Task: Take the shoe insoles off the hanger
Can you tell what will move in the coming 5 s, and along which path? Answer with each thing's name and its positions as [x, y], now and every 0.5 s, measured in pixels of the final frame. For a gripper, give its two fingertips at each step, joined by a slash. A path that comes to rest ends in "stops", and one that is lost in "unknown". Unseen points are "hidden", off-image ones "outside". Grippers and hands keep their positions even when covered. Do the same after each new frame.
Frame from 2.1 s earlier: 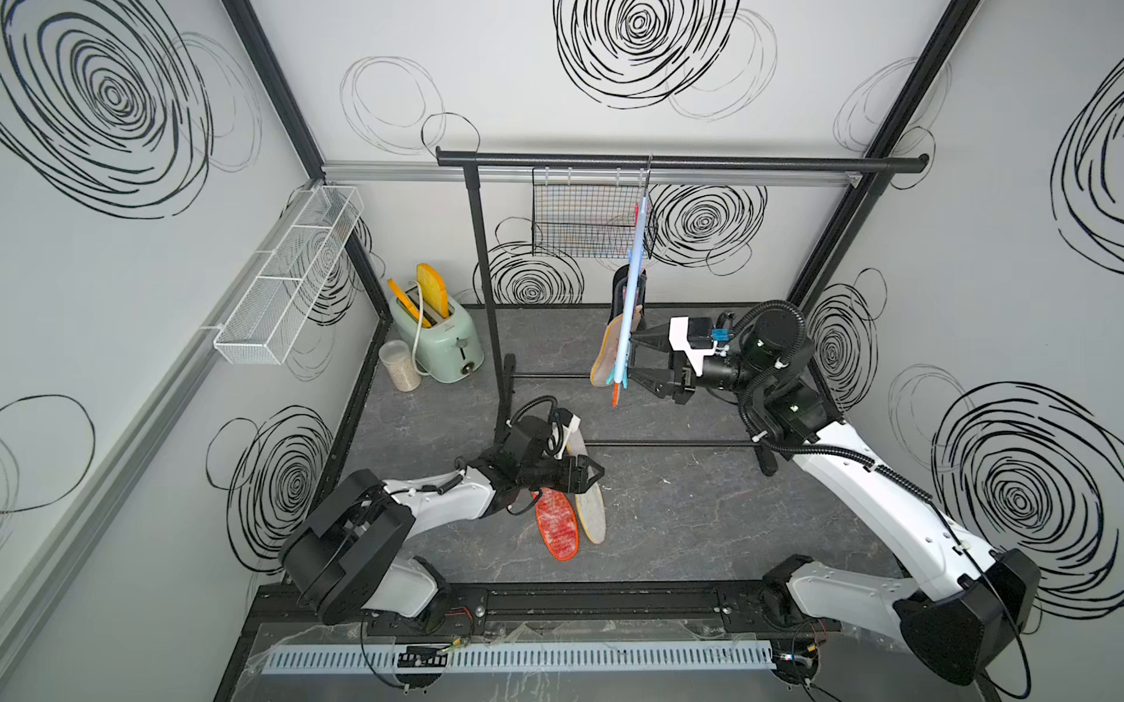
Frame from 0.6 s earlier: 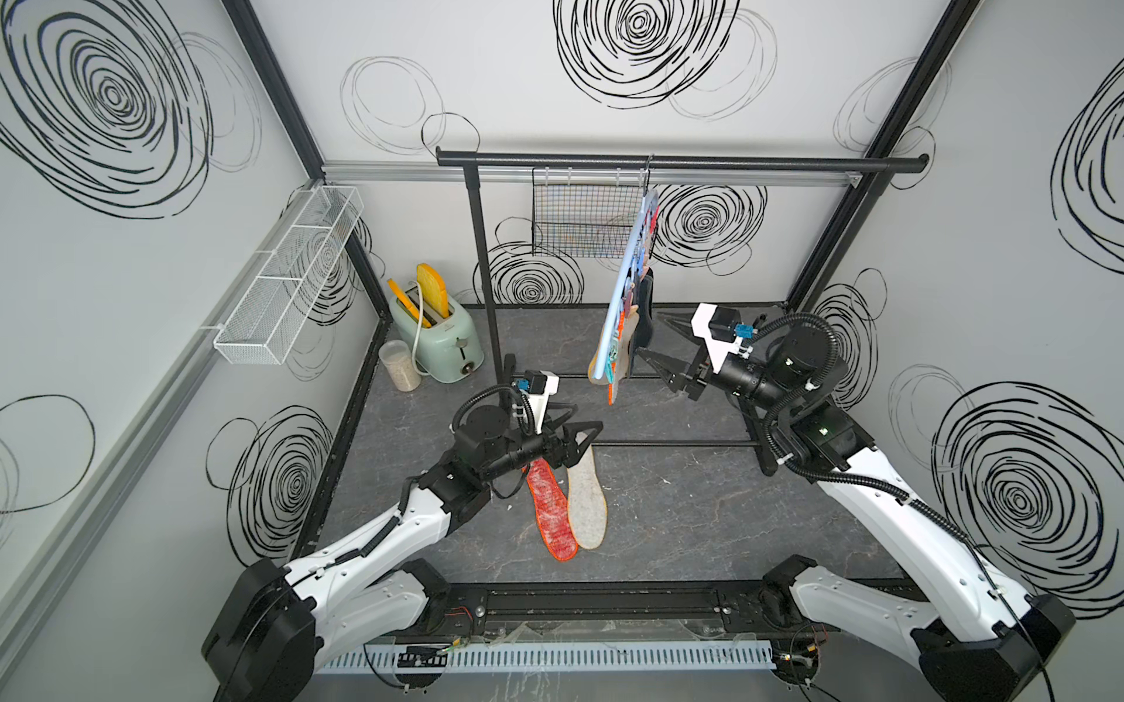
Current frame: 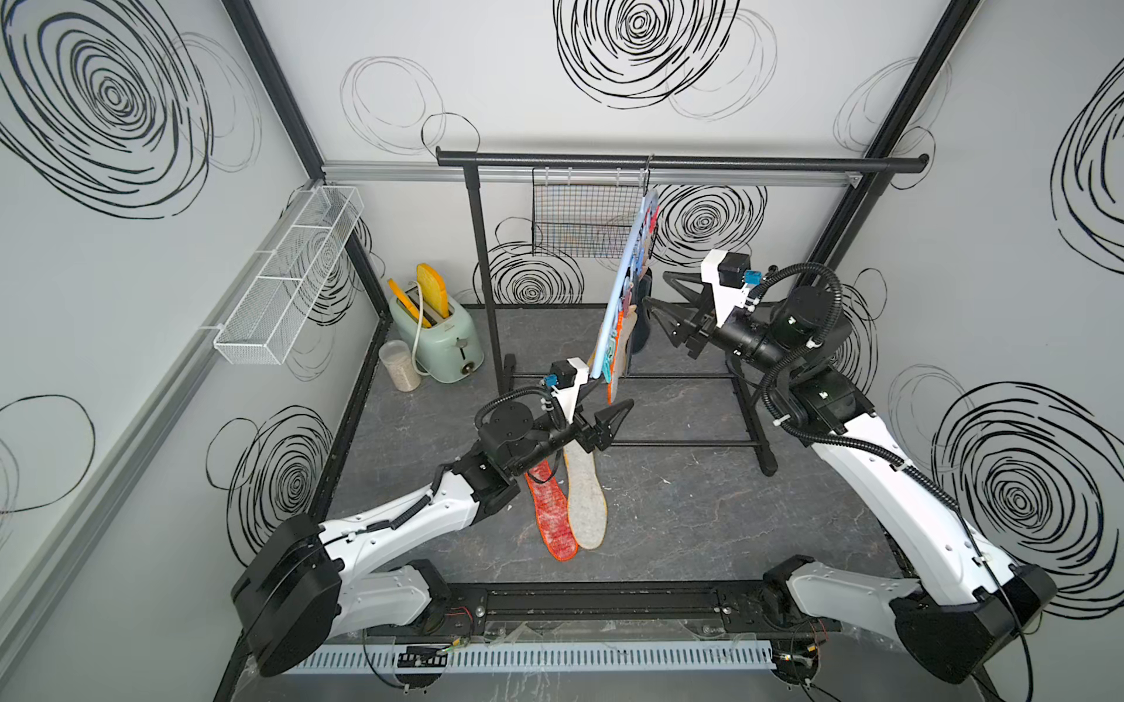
light blue clip hanger: [625, 284] [629, 284] [632, 285] [635, 286] [637, 286] [640, 286] [643, 284] [643, 284] [643, 284] [645, 284] [652, 280]
orange-edged insole with red back: [615, 360] [618, 360] [623, 360] [625, 360] [627, 360] [629, 360] [630, 360] [633, 357] [635, 354] [637, 350] [649, 345]
black and grey insole: [636, 311] [638, 311] [629, 310] [622, 309] [619, 308] [617, 307] [613, 307] [613, 307] [613, 306] [615, 299] [619, 297]
navy and yellow insole: [643, 304] [645, 304] [636, 298] [629, 294] [627, 290] [626, 283] [623, 276] [622, 275] [621, 273] [618, 268] [609, 262]
robot's left gripper: [604, 376]/[632, 401] [635, 388]/[654, 407] [631, 379]/[652, 393] [633, 373]/[634, 374] [645, 372]/[646, 373] [656, 388]/[657, 388] [581, 386]/[626, 412] [615, 367]/[655, 392] [628, 351]/[655, 361] [628, 352]/[631, 353] [649, 350]/[652, 351]
robot's right gripper: [644, 299]/[662, 276] [655, 288]/[673, 275] [658, 272]/[674, 266] [661, 275]/[677, 269] [666, 278]/[684, 273] [671, 277]/[691, 274] [677, 280]/[698, 276] stops

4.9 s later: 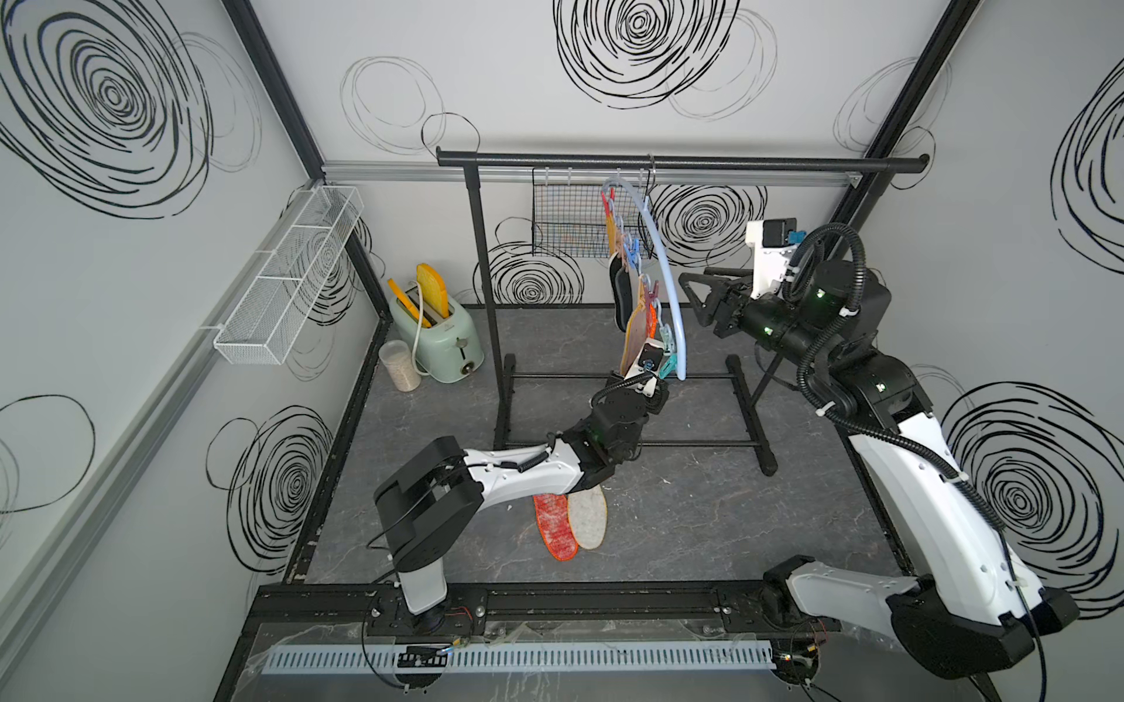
orange-edged insole with red back: [648, 346] [652, 344] [644, 341] [636, 338] [628, 336] [625, 335] stops
yellow-edged white insole: [632, 342] [620, 344] [618, 342] [615, 340] [606, 339] [602, 336] [601, 333] [604, 333] stops
black and grey insole: [623, 295] [599, 305] [603, 304] [605, 304] [603, 305] [612, 305] [613, 305] [609, 303] [625, 302] [606, 304] [611, 304]
navy and yellow insole: [615, 260] [585, 270] [595, 267] [603, 266] [600, 270] [610, 271] [611, 271] [606, 268] [629, 267] [599, 265] [609, 267]
robot's left gripper: [646, 351]/[649, 352] [651, 349]/[654, 350] [650, 349]/[653, 351] [625, 344]/[628, 345] [614, 342]/[616, 343] [610, 340]/[613, 341] [607, 341]/[610, 343] stops
robot's right gripper: [681, 277]/[704, 272] [658, 278]/[679, 272] [647, 284]/[669, 274] [654, 273]/[677, 264] [649, 279]/[668, 273] [645, 283]/[666, 276] [650, 282]/[671, 274] [638, 292]/[660, 280] [639, 287]/[661, 278] [650, 286]/[662, 281] [652, 285]/[659, 283]

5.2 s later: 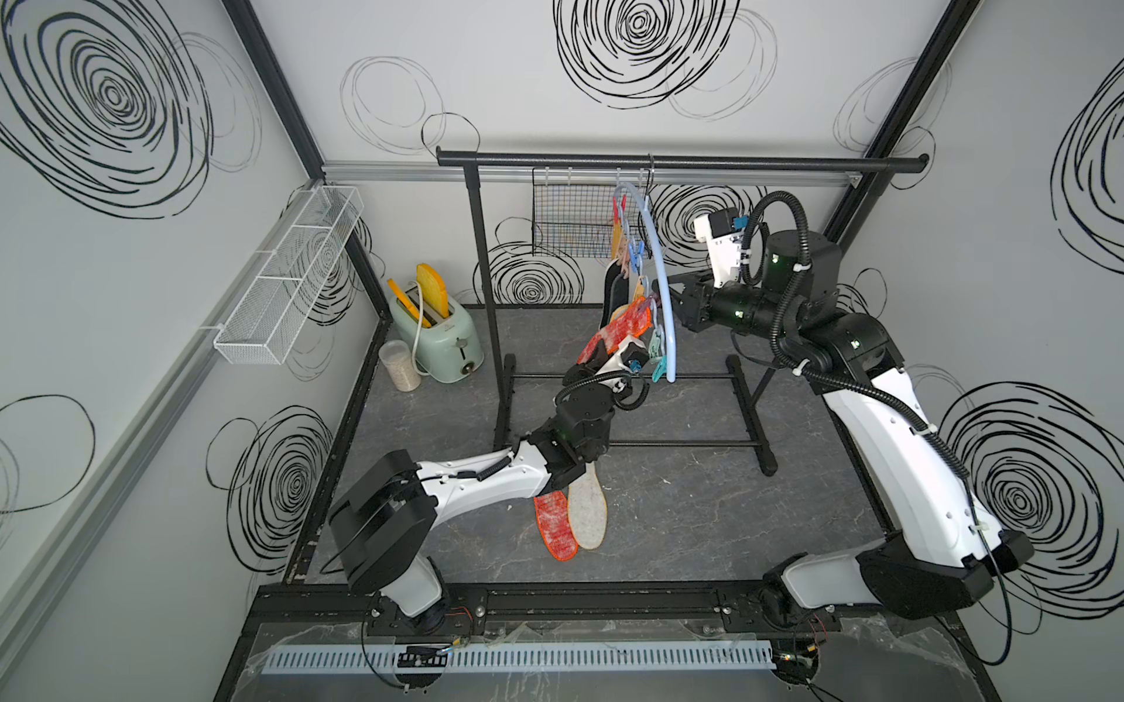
orange-edged insole with red back: [616, 332] [619, 358] [613, 424] [629, 470] [635, 479] [628, 482] stops
robot's left gripper: [601, 340]/[604, 342] [598, 367]/[600, 368] [609, 435]/[611, 436] [637, 484]/[639, 485] [632, 483]/[655, 491] [621, 475]/[652, 488] [577, 447]/[606, 459] [585, 332]/[611, 357] [602, 332]/[617, 354] [616, 346]/[627, 364] [601, 324]/[619, 347]
robot's right gripper: [652, 285]/[658, 284] [653, 285]/[659, 283] [653, 284]/[660, 282] [652, 282]/[660, 280] [649, 283]/[661, 280] [645, 284]/[662, 279] [645, 284]/[662, 279] [654, 289]/[671, 282] [663, 292]/[681, 284] stops

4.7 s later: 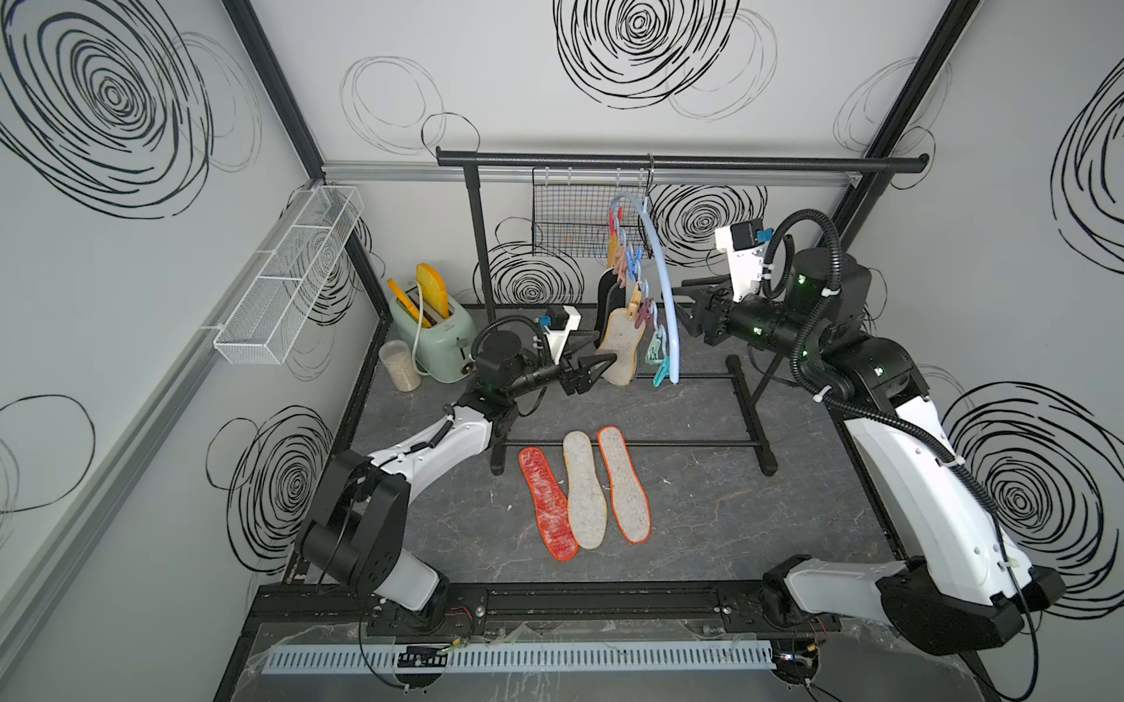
light blue clip hanger: [650, 281] [652, 281] [654, 281] [654, 281] [648, 281] [639, 284] [629, 284] [627, 284] [622, 282] [617, 281] [611, 279]
yellow-edged white insole: [620, 347] [625, 353] [630, 357] [627, 353] [618, 354] [618, 356] [613, 360] [613, 367] [608, 367] stops
black and grey insole: [609, 309] [612, 309] [614, 309] [611, 309] [605, 309] [613, 309] [623, 309] [634, 314] [629, 316] [623, 319] [620, 324]
navy and yellow insole: [613, 277] [614, 277] [613, 278] [607, 279] [602, 278] [618, 281] [634, 295] [645, 316] [636, 315] stops
robot's left gripper: [599, 335]/[616, 357] [609, 330]/[622, 349] [630, 346]/[636, 357] [631, 346]/[632, 347] [618, 343]/[619, 344] [620, 347]/[621, 348] [615, 349]/[616, 350] [616, 355]/[617, 356] [611, 353]/[611, 354] stops
robot's right gripper: [663, 293]/[682, 285] [662, 293]/[682, 285] [661, 293]/[681, 285] [663, 294]/[683, 286] [675, 306]/[696, 295] [647, 322]/[665, 301] [652, 329]/[664, 301] [636, 331]/[645, 304] [627, 323]/[633, 297] [621, 317]/[626, 289] [617, 323]/[618, 294]

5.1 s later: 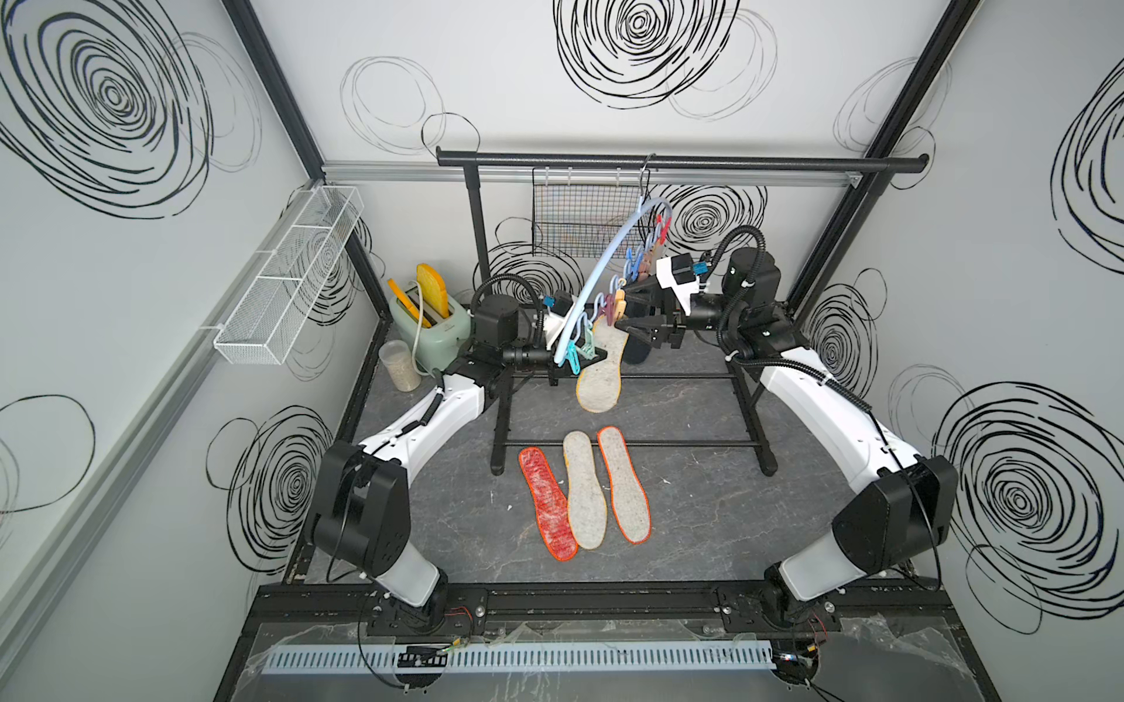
yellow-edged white insole: [602, 367] [602, 367] [602, 367] [602, 393] [626, 437] [653, 460] [653, 472] [646, 472] [654, 484] stops
robot's left gripper: [605, 353]/[606, 354] [605, 354]/[606, 355] [605, 355]/[606, 356] [601, 384]/[602, 384] [635, 427]/[636, 427] [659, 447]/[663, 446] [650, 451]/[669, 448] [636, 450]/[658, 450] [627, 469]/[653, 477] [601, 442]/[625, 453] [586, 369]/[604, 377]

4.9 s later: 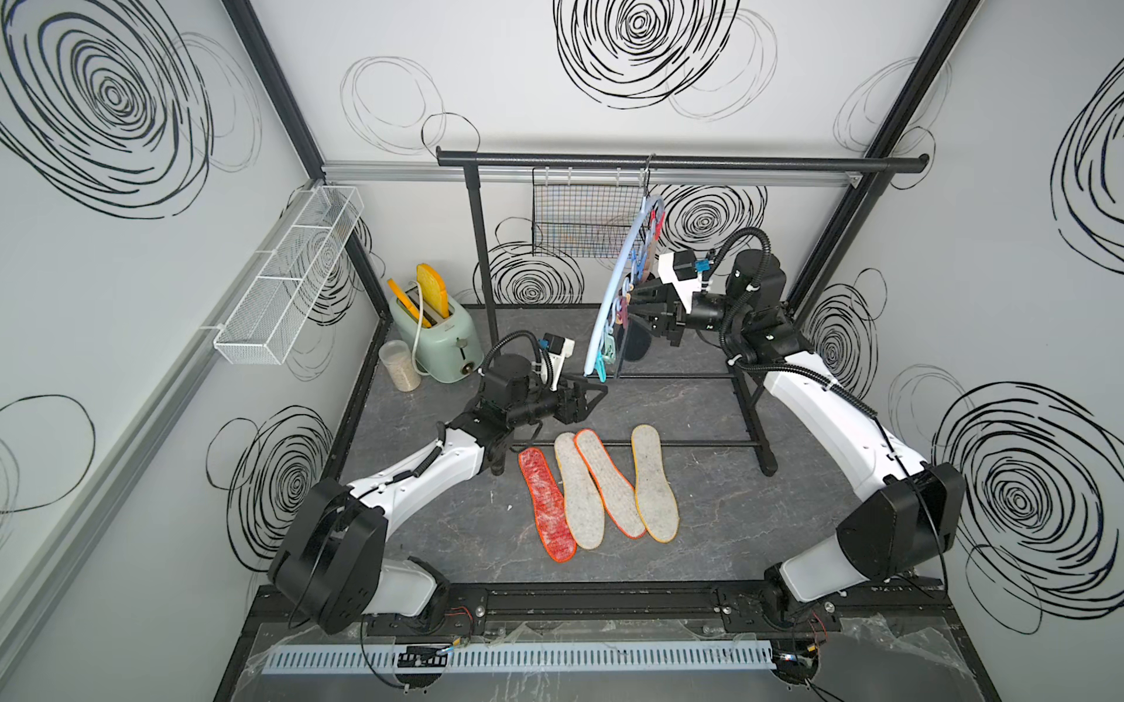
light blue clip hanger: [622, 283] [620, 283] [622, 283] [623, 283] [627, 285] [630, 286] [628, 285] [632, 285] [653, 286] stops
black and grey insole: [622, 333] [623, 326] [630, 323] [632, 319] [632, 318] [630, 317] [622, 311] [613, 306] stops
robot's left gripper: [587, 381]/[606, 390] [594, 344]/[613, 353] [615, 348]/[632, 357] [634, 350]/[653, 359] [634, 359]/[658, 366] [627, 352]/[629, 353] [610, 347]/[612, 347] [595, 341]/[598, 341] [585, 330]/[587, 331] stops
robot's right gripper: [616, 310]/[618, 295] [644, 325]/[655, 299] [664, 255]/[683, 244] [635, 241]/[655, 235] [631, 247]/[652, 242] [657, 239]/[678, 236] [657, 243]/[677, 241] [652, 236]/[673, 235] [649, 233]/[671, 234] [650, 249]/[672, 256] [658, 255]/[671, 263]

